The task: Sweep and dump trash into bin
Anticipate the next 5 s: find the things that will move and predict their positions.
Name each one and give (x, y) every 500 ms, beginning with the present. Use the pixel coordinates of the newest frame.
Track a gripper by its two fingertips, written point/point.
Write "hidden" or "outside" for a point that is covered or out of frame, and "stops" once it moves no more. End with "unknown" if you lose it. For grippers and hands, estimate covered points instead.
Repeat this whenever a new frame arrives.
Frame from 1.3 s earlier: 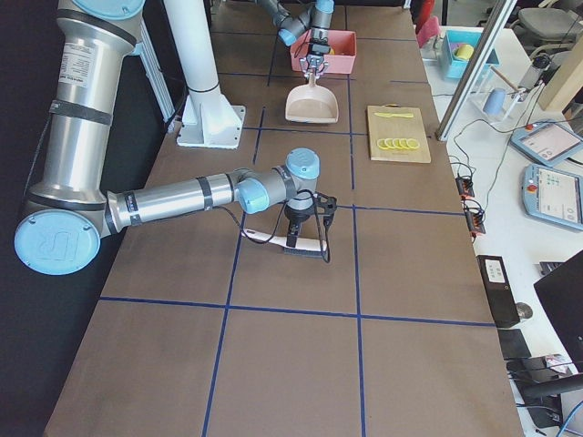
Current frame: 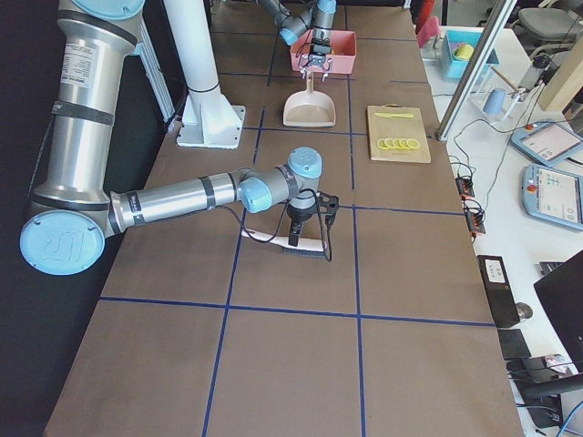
robot's left gripper: (321, 84)/(303, 81) (324, 74)/(306, 73) (330, 47)/(314, 48) (335, 20)/(325, 25) (333, 2)/(329, 9) outside/(326, 2) outside/(318, 0) outside/(316, 3) outside/(322, 2) stops
robot's right gripper: (300, 221)/(294, 245) (301, 222)/(295, 245) (304, 234)/(303, 259) (302, 258)/(308, 285) (311, 258)/(317, 286) (318, 260)/(322, 290) (316, 260)/(317, 291) (313, 262)/(314, 294) (314, 265)/(312, 296) (314, 270)/(311, 301) (314, 273)/(311, 304)

